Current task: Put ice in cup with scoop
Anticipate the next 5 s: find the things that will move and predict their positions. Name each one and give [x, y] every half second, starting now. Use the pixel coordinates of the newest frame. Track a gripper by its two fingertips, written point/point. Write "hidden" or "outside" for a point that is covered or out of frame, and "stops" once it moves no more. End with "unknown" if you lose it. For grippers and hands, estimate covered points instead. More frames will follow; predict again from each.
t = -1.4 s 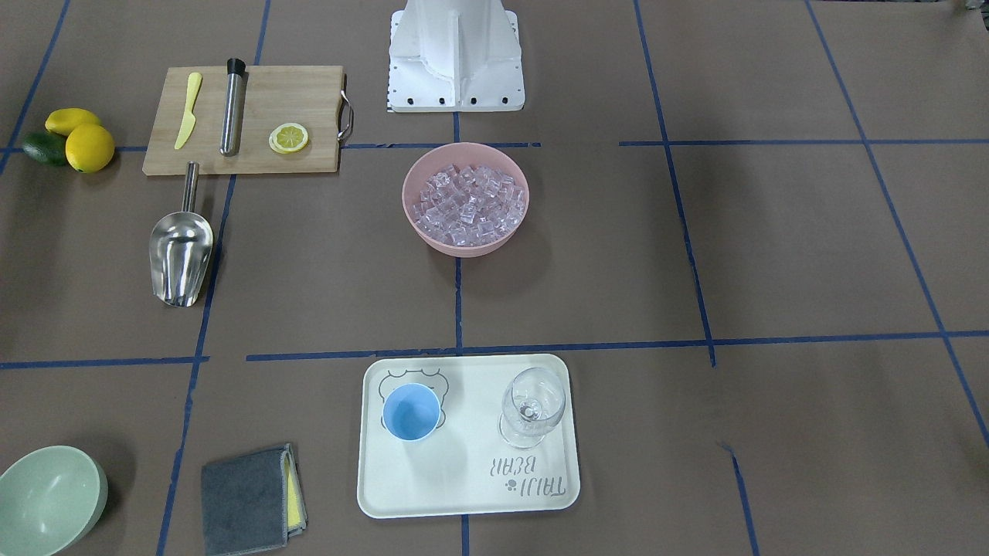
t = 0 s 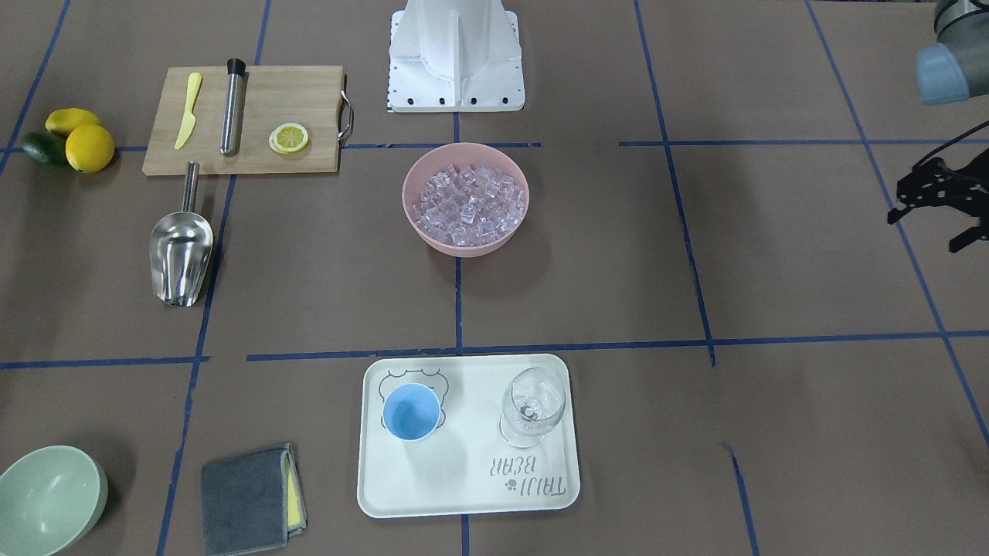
robot's left gripper: [951, 243]/[895, 218] [818, 254]/[780, 218] [697, 259]/[663, 212] [594, 243]/[573, 193] [557, 232]/[542, 185] [532, 220]/[520, 176] [530, 224]/[517, 180] [532, 230]/[518, 186] stops
robot's right gripper: outside outside [3, 218]/outside [14, 219]/outside [55, 208]/outside [95, 193]/[43, 227] [156, 179]/[111, 216] [196, 164]/[151, 193] [201, 165]/[152, 180] [219, 173]/[169, 182] [220, 179]/[169, 185]

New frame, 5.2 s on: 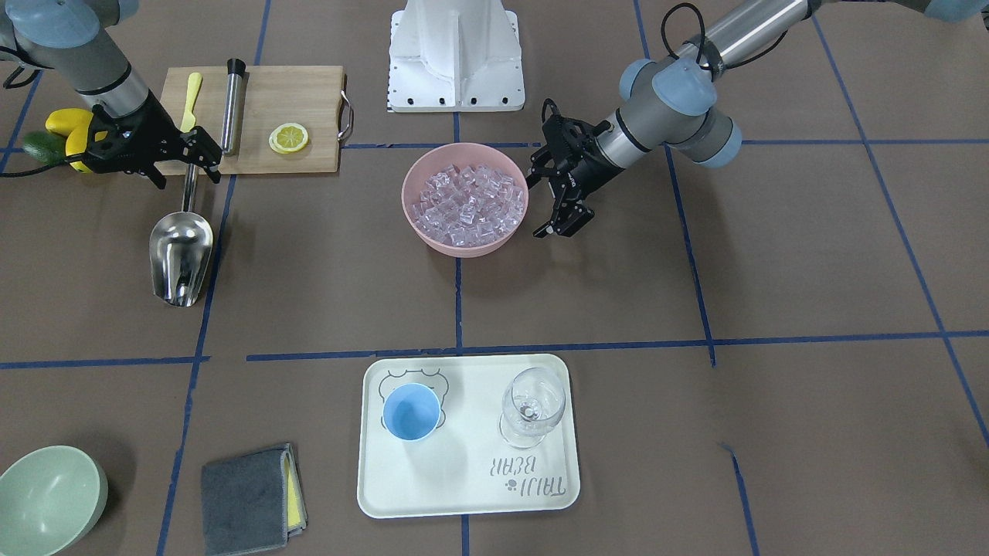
metal scoop: [182, 247] [183, 248] [183, 248] [184, 249] [187, 242] [207, 231] [262, 209] [317, 186] [361, 169] [378, 166] [395, 164]
robot's right gripper: [217, 181]/[166, 186] [220, 182]/[171, 187] [218, 186]/[180, 190] [210, 189]/[193, 191] [208, 185]/[196, 186] [214, 172]/[202, 174] [258, 156]/[247, 161] [288, 145]/[275, 152] [332, 117]/[321, 125] [349, 113]/[338, 121] [354, 114]/[343, 122]

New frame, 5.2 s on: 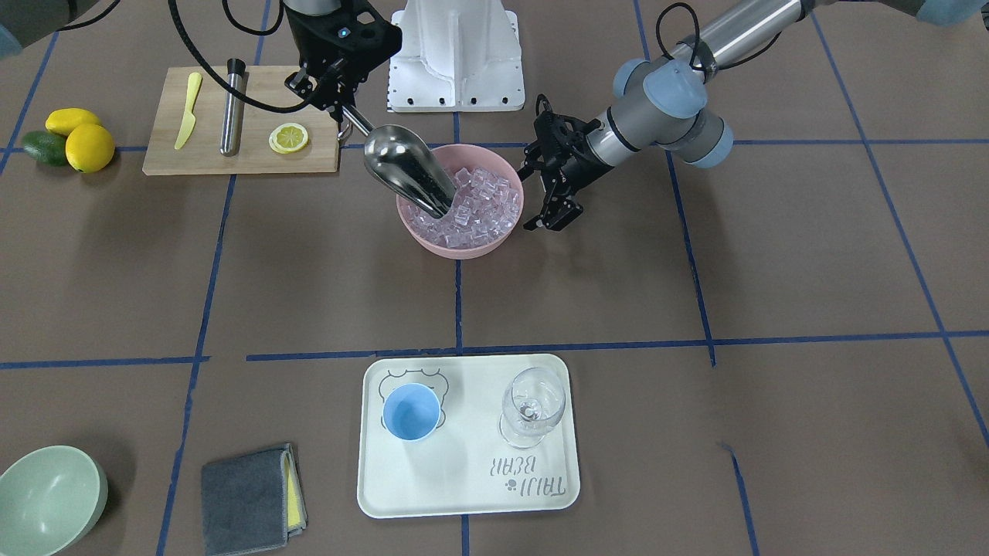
metal scoop: [403, 162] [408, 158] [405, 156] [403, 153] [401, 152] [409, 158] [417, 163] [421, 166] [429, 167] [435, 169] [436, 175]
robot's right gripper: [349, 112]/[339, 120] [348, 101]/[338, 109] [348, 100]/[340, 108] [344, 96]/[337, 105] [345, 95]/[338, 104] [349, 100]/[342, 109] [353, 116]/[347, 125] [349, 127]/[344, 135] [356, 128]/[352, 137] [362, 138]/[357, 147] [362, 152]/[356, 161]

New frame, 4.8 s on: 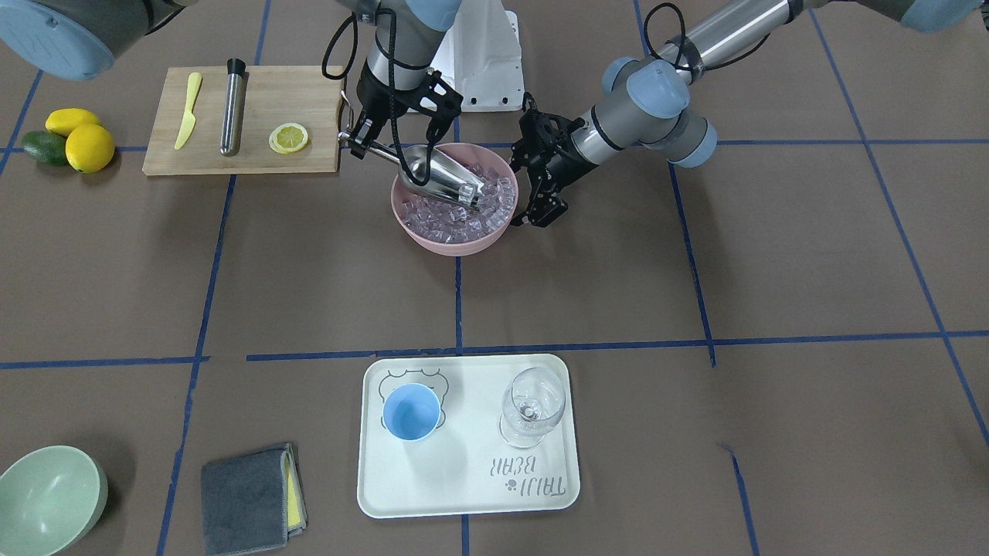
metal scoop: [436, 173] [437, 178] [436, 181] [432, 180] [428, 179] [420, 182] [402, 190] [390, 225] [381, 273] [384, 307] [391, 335]
clear ice cube: hidden hidden hidden hidden hidden [404, 181] [391, 185] [384, 215] [380, 258] hidden hidden
robot's left gripper: [511, 225]/[499, 181] [511, 225]/[499, 181] [512, 225]/[500, 182] [512, 225]/[500, 182] [512, 225]/[500, 182] [512, 225]/[500, 182] [515, 227]/[502, 183] [517, 229]/[505, 185] [530, 241]/[515, 197] [540, 250]/[523, 205] [542, 250]/[525, 206]
robot's right gripper: [362, 147]/[357, 156] [362, 155]/[356, 163] [367, 159]/[360, 168] [372, 157]/[365, 166] [375, 159]/[368, 168] [362, 151]/[354, 160] [367, 148]/[356, 155] [365, 169]/[352, 173] [375, 202]/[362, 206] [384, 233]/[370, 236] [398, 252]/[383, 254]

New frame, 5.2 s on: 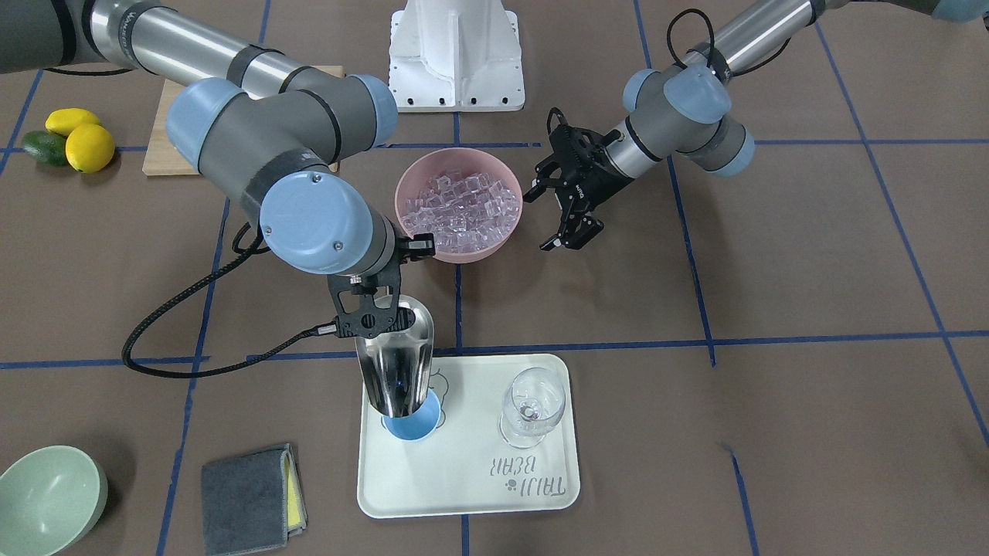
metal scoop: [394, 349] [394, 343] [400, 333] [408, 337] [408, 335] [404, 327] [400, 321] [401, 322] [402, 323] [405, 325] [417, 332]
robot's right gripper: [401, 257]/[387, 259] [403, 248]/[388, 250] [402, 233]/[387, 235] [396, 226]/[381, 229] [394, 230]/[379, 232] [387, 219]/[371, 220] [392, 202]/[376, 203] [394, 191]/[379, 193] [385, 203]/[369, 205] [392, 212]/[376, 214] [395, 219]/[378, 222]

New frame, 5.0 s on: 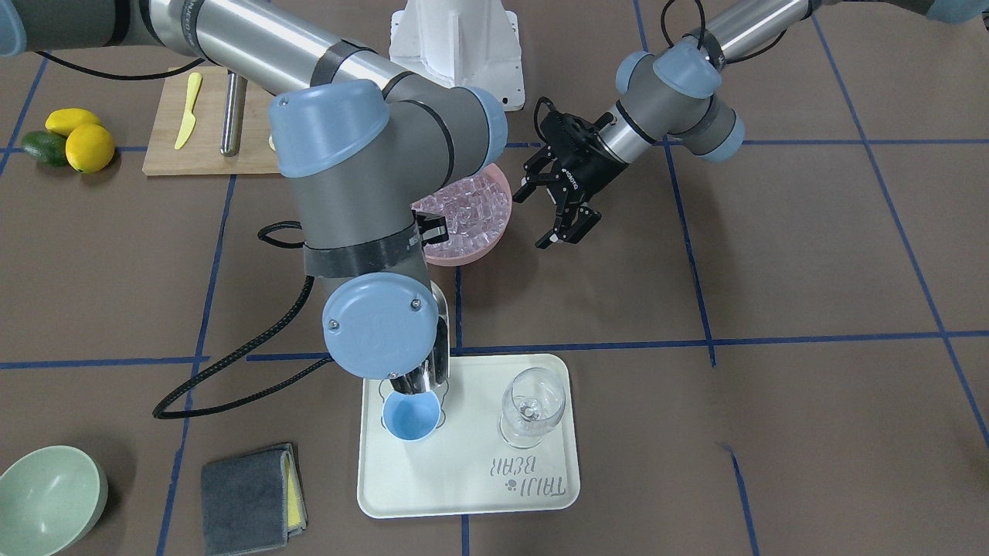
metal scoop: [417, 332] hidden hidden hidden hidden hidden [326, 329] [232, 301] [109, 300] [78, 303] [49, 306]
robot's left gripper: [539, 248]/[516, 206] [538, 247]/[515, 205] [536, 246]/[513, 204] [533, 244]/[511, 202] [531, 243]/[509, 201] [530, 241]/[507, 199] [530, 240]/[508, 198] [539, 238]/[516, 197] [566, 232]/[543, 191] [591, 230]/[568, 190] [649, 251]/[618, 211]
robot's right gripper: [395, 218]/[379, 221] [375, 233]/[360, 237] [357, 239]/[341, 243] [335, 232]/[320, 239] [330, 233]/[314, 240] [329, 237]/[313, 244] [292, 222]/[276, 228] [212, 195]/[196, 203] [122, 198]/[105, 203] [75, 213]/[58, 216] [117, 230]/[102, 230]

